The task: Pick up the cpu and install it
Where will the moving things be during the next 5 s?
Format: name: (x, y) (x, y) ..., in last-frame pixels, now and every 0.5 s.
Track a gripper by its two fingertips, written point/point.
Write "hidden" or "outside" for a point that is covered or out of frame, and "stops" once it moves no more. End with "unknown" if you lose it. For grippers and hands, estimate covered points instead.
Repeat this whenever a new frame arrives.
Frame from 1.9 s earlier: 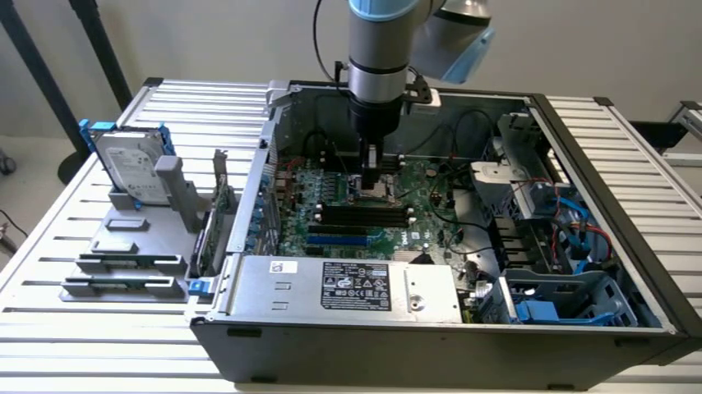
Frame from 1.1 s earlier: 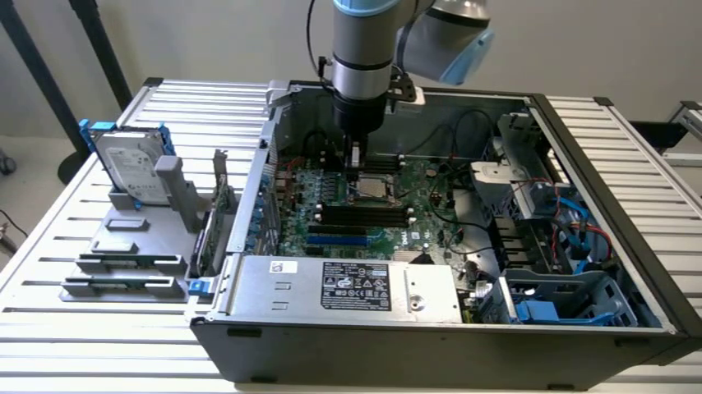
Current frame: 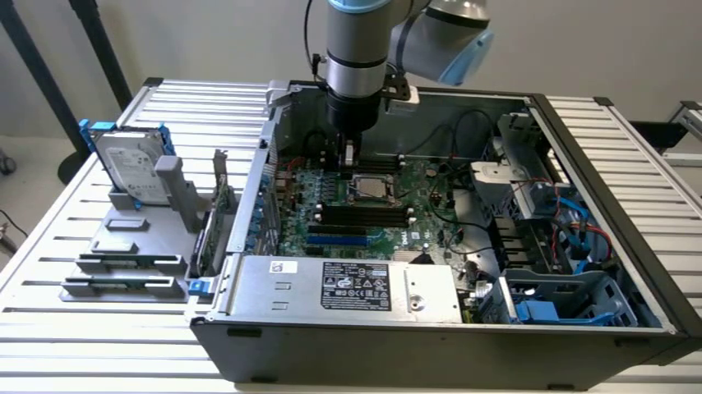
gripper: (347, 181)/(347, 180) (347, 181)/(347, 180) (347, 181)/(347, 180) (354, 180)/(354, 180) (367, 179)/(367, 179) (380, 175)/(380, 175) (394, 171)/(394, 171) (409, 170)/(409, 170) (423, 170)/(423, 170) (431, 170)/(431, 170) (435, 171)/(435, 170)

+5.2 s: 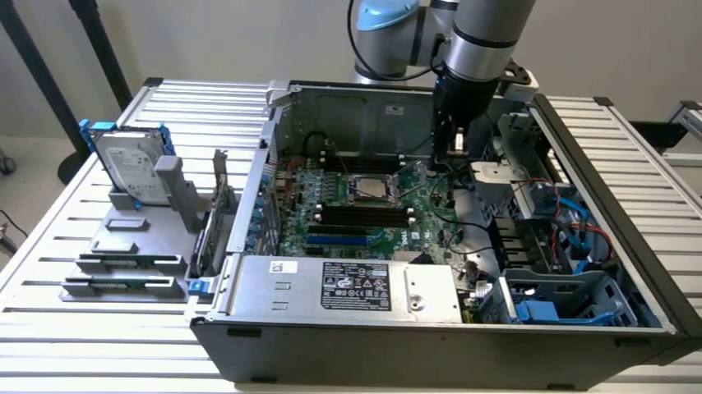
metal CPU socket locking lever: (409, 193) (409, 193) (409, 193) (409, 193) (409, 193) (406, 190) (402, 186) (398, 183) (394, 179) (390, 177) (387, 177)
gripper: (436, 171)/(436, 171) (437, 172)/(437, 172) (437, 173)/(437, 173) (436, 175)/(435, 174) (434, 174)/(434, 174) (429, 174)/(429, 174) (422, 173)/(422, 173) (415, 173)/(415, 173) (406, 172)/(406, 172) (397, 171)/(397, 171) (387, 171)/(387, 171)

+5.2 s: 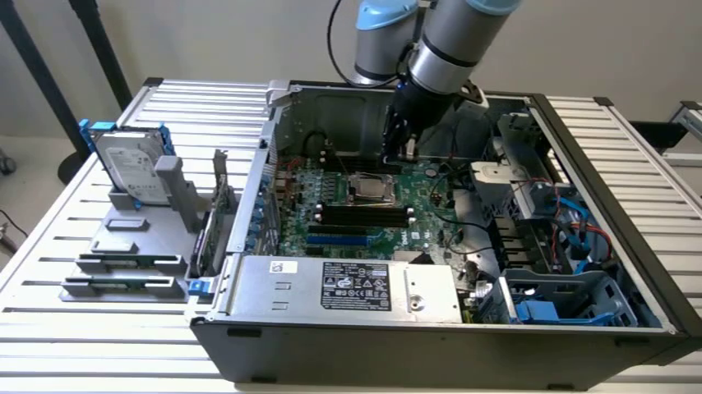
metal CPU socket locking lever: (386, 177) (380, 179) (375, 181) (372, 184) (370, 187) (370, 190) (369, 192) (369, 195) stops
gripper: (382, 171)/(382, 171) (370, 171)/(370, 171) (358, 173)/(358, 173) (355, 177)/(355, 177) (353, 181)/(353, 181) (353, 183)/(353, 182) (352, 185)/(352, 185) stops

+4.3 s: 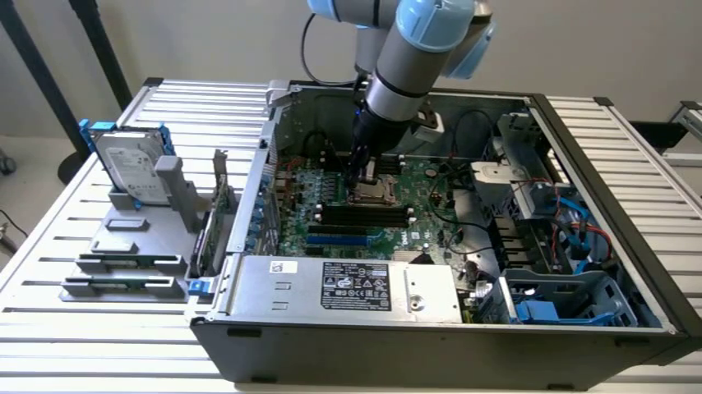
gripper: (351, 189)/(351, 188) (350, 189)/(350, 189) (350, 187)/(350, 187) (346, 183)/(346, 183) (336, 180)/(336, 180) (325, 175)/(325, 175) (317, 170)/(317, 170) (314, 169)/(314, 168) (316, 168)/(316, 167) stops

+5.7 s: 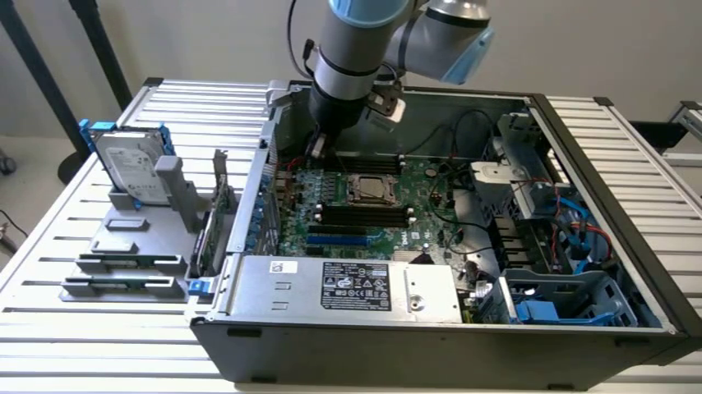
gripper: (322, 164)/(322, 163) (323, 161)/(323, 161) (323, 158)/(323, 158) (323, 156)/(323, 156) (324, 155)/(324, 155) (326, 154)/(326, 154) (327, 153)/(327, 153) (328, 151)/(328, 151) (329, 149)/(329, 149) (331, 147)/(331, 147) (334, 146)/(334, 146)

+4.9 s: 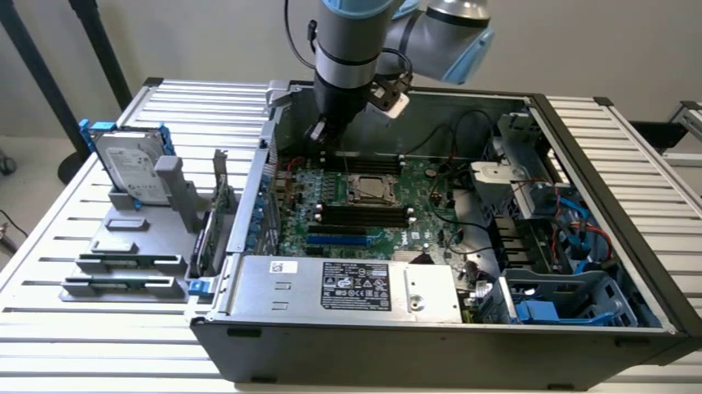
metal CPU socket locking lever: (347, 160) (350, 161) (354, 161) (358, 162) stops
gripper: (333, 147)/(334, 146) (338, 146)/(338, 146) (342, 147)/(342, 147) (346, 147)/(347, 147) (349, 148)/(349, 148) (350, 149)/(350, 149) (350, 153)/(350, 152) (350, 157)/(350, 157) (350, 161)/(350, 160) stops

